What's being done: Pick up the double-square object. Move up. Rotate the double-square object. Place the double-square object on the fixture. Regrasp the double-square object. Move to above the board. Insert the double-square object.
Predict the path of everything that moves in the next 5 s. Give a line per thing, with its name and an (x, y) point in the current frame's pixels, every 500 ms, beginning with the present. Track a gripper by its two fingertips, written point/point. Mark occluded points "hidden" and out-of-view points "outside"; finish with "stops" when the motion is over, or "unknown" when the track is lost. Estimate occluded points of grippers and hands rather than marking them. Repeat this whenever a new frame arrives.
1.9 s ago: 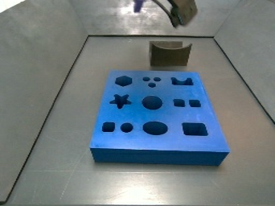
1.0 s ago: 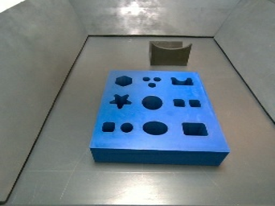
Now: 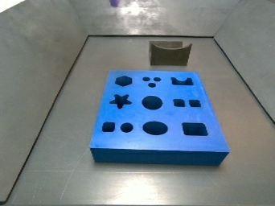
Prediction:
purple double-square peg: (114, 2) (113, 3) (112, 4) (112, 4) (113, 4) (113, 4) (113, 5) (112, 13) (114, 28) (115, 36) (116, 44)
gripper: outside outside outside outside outside outside outside (110, 11)/(111, 7) (112, 29)/(112, 24) (113, 44)/(114, 39) (113, 49)/(115, 38)

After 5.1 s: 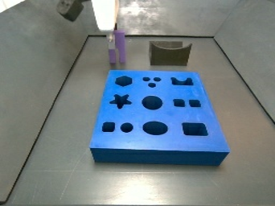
purple double-square peg: (116, 46) (116, 46) (116, 46) (116, 46) (116, 46) (116, 46) (116, 46) (116, 46) (113, 45) (101, 37) (88, 26)
gripper: (114, 48)/(115, 36) (112, 31)/(114, 21) (114, 26)/(110, 16) (119, 25)/(106, 17) (122, 24)/(102, 18) (125, 22)/(99, 20) (126, 21)/(98, 21) (126, 32)/(99, 32) (126, 45)/(100, 45) (110, 42)/(99, 42) (96, 30)/(83, 30)

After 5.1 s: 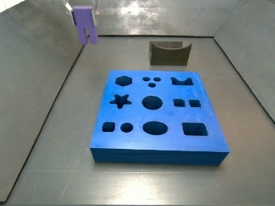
purple double-square peg: (85, 24) (81, 11) (80, 3) hidden hidden hidden hidden hidden hidden hidden hidden
gripper: (93, 26)/(81, 26) (88, 8)/(75, 8) outside outside outside outside outside outside outside outside outside

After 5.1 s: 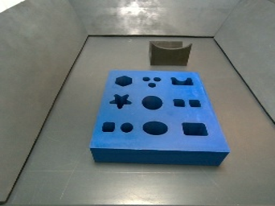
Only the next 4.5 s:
purple double-square peg: hidden hidden hidden hidden (164, 12) (175, 31) (186, 51) (194, 68) (191, 77) (188, 85)
gripper: outside outside outside outside (180, 2)/(154, 2) (188, 32)/(164, 31) (197, 56)/(175, 56) (205, 75)/(184, 76) (203, 84)/(182, 84) (198, 91)/(178, 91)

